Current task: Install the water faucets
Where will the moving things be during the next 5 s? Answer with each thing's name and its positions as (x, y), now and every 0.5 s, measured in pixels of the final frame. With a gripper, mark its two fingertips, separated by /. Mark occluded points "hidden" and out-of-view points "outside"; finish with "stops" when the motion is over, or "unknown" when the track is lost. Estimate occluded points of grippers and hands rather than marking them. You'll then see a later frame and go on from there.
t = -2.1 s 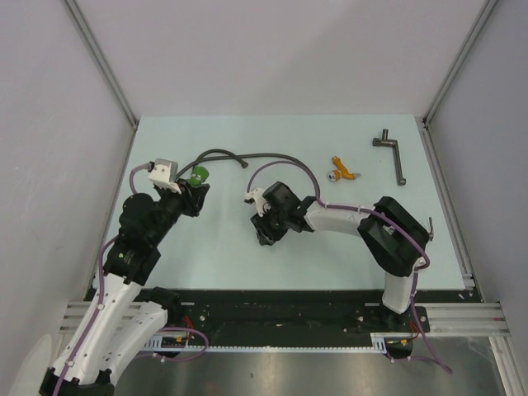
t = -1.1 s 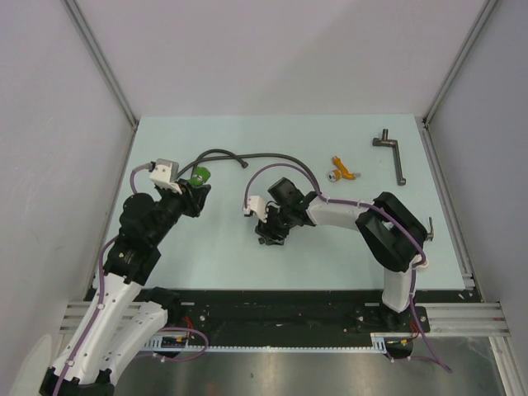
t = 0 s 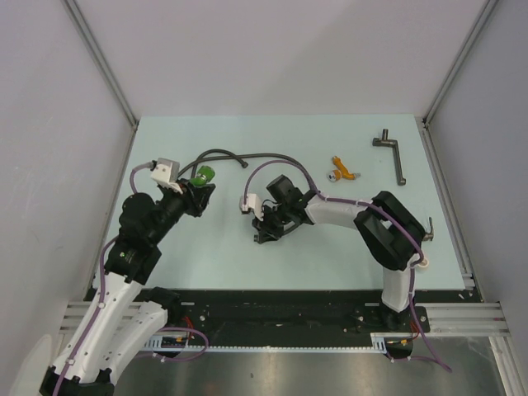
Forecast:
green faucet: (200, 179) (196, 153) (203, 151) (210, 163) (210, 164) (210, 164) (210, 165) (210, 165) (212, 163) stops
dark flexible hose: (249, 177) (225, 176) (219, 176) stops
robot's left gripper: (207, 182)/(213, 184) (209, 152)/(215, 156) (218, 147)/(223, 152) (223, 160)/(228, 165) (220, 160)/(225, 164) (222, 161)/(227, 166) (221, 162)/(226, 167) (221, 162)/(226, 167) (224, 161)/(229, 166) (228, 161)/(233, 166) (229, 163)/(233, 166)
robot's right gripper: (259, 241)/(259, 237) (242, 200)/(243, 195) (230, 189)/(233, 184) (223, 185)/(227, 180) (221, 189)/(224, 184) (218, 192)/(221, 187) (219, 191)/(222, 186) (218, 192)/(222, 187) (220, 190)/(224, 186) stops

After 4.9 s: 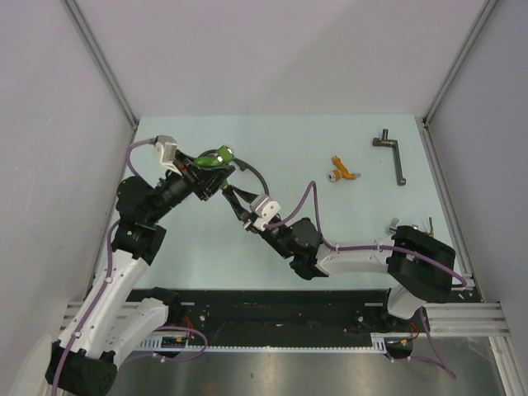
green faucet: (216, 163) (218, 164) (225, 165) (236, 167) (247, 170) (258, 173) (269, 177) (272, 191) (269, 189) (265, 183) (256, 171)
dark flexible hose: (221, 178) (222, 178) (223, 179) (226, 179) (228, 179) (229, 180) (229, 181) (229, 182) stops
robot's left gripper: (229, 163)/(234, 166) (231, 163)/(235, 166) (240, 165)/(244, 169) (251, 169)/(255, 174) (265, 167)/(269, 174) (275, 174)/(277, 183) (284, 181)/(285, 190) (287, 198)/(285, 207) (284, 191)/(284, 201) (280, 187)/(281, 195) (265, 173)/(270, 177)
robot's right gripper: (224, 191)/(228, 186) (225, 191)/(229, 187) (233, 193)/(237, 188) (241, 195)/(245, 190) (257, 191)/(260, 186) (270, 194)/(271, 189) (268, 199)/(267, 195) (269, 208)/(267, 205) (269, 206)/(268, 201) (277, 185)/(273, 173) (281, 190)/(281, 172)

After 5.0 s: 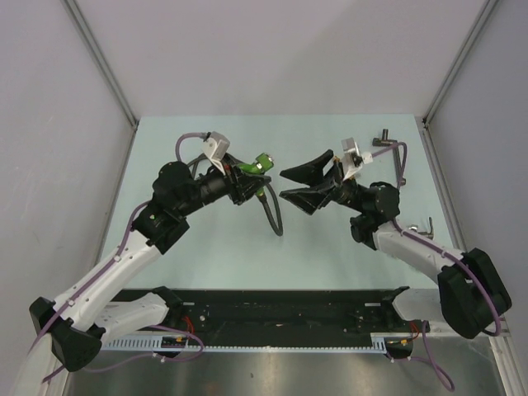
green faucet: (255, 170) (252, 168) (252, 168) (252, 169) (254, 171) (258, 177) (264, 189) (266, 198) (260, 194) (248, 176) (246, 172)
robot's left gripper: (265, 173)/(270, 177) (261, 171)/(266, 175) (260, 171)/(265, 175) (260, 172)/(265, 175) (261, 174)/(266, 177) (270, 181)/(273, 187) (281, 197)/(280, 205) (282, 203)/(280, 212) (276, 200)/(277, 208) (256, 178)/(262, 181) (253, 176)/(258, 179)
robot's right gripper: (280, 192)/(281, 172) (252, 210)/(263, 190) (253, 199)/(264, 188) (253, 197)/(261, 189) (254, 197)/(258, 193) (261, 200)/(263, 196) (270, 213)/(270, 208) (270, 217)/(269, 213) (279, 201)/(276, 186) (256, 213)/(264, 187) (239, 211)/(255, 193)

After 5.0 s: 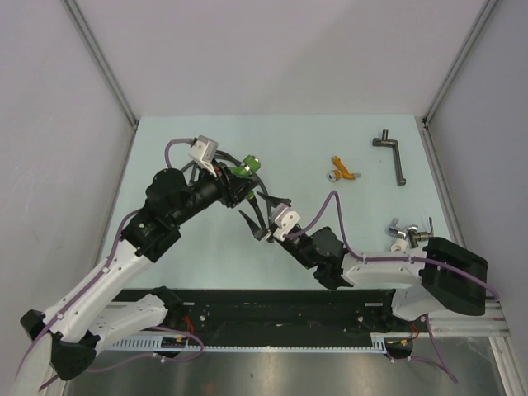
green faucet: (246, 172) (248, 174) (252, 176) (263, 184) (267, 177) (273, 168) (267, 172) (264, 174) (264, 179) stops
robot's left gripper: (253, 176)/(258, 179) (255, 178)/(261, 181) (261, 180)/(265, 185) (277, 190)/(279, 197) (272, 184)/(278, 204) (238, 162)/(259, 182) (235, 131)/(260, 155) (266, 149)/(282, 175) (282, 168)/(285, 181) (281, 185)/(279, 201) (265, 160)/(269, 203)
robot's right gripper: (240, 210)/(255, 193) (246, 201)/(254, 194) (253, 200)/(257, 196) (267, 209)/(267, 204) (267, 209)/(267, 205) (269, 198)/(270, 193) (263, 199)/(265, 194) (261, 203)/(262, 198) (264, 204)/(264, 199) (267, 211)/(266, 207) (268, 205)/(267, 201)

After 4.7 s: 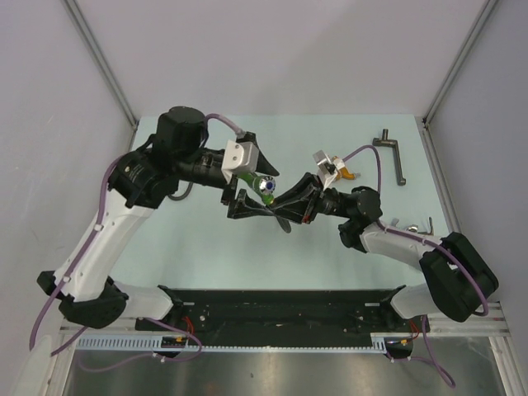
green faucet: (260, 184) (263, 179) (261, 175) (264, 172) (268, 170) (271, 171) (275, 174) (279, 177) (284, 181) stops
robot's left gripper: (279, 177)/(274, 213) (242, 145)/(261, 177) (245, 159)/(275, 171) (248, 166)/(280, 178) (240, 172)/(262, 180) (248, 178)/(260, 183) (241, 173)/(259, 178) (254, 159)/(270, 164) (275, 155)/(291, 161) (275, 149)/(295, 160) (228, 113)/(259, 125)
robot's right gripper: (268, 208)/(267, 204) (270, 201)/(270, 197) (266, 198)/(268, 194) (273, 193)/(275, 189) (277, 193)/(279, 189) (281, 196)/(284, 192) (287, 198)/(289, 193) (286, 203)/(287, 197) (279, 211)/(280, 206) (280, 209)/(280, 204) (281, 206)/(282, 200)

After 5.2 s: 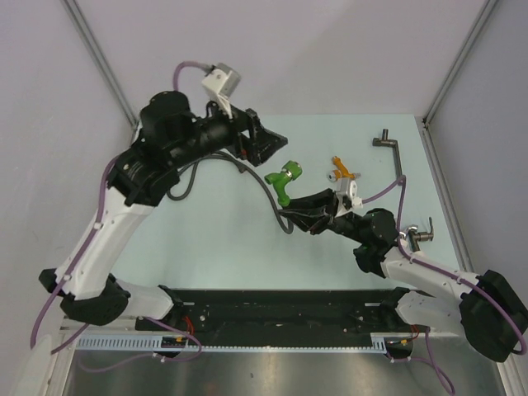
green faucet: (283, 180) (278, 183) (275, 185) (272, 183) (270, 174) (267, 176) (271, 175) (278, 176) (284, 182) stops
robot's left gripper: (261, 122)/(286, 139) (290, 161)/(307, 177) (303, 173)/(310, 187) (291, 188)/(295, 219) (267, 189)/(283, 215) (248, 174)/(273, 190) (257, 164)/(283, 175) (279, 159)/(300, 173) (294, 172)/(305, 193) (281, 173)/(292, 204) (261, 140)/(283, 171)

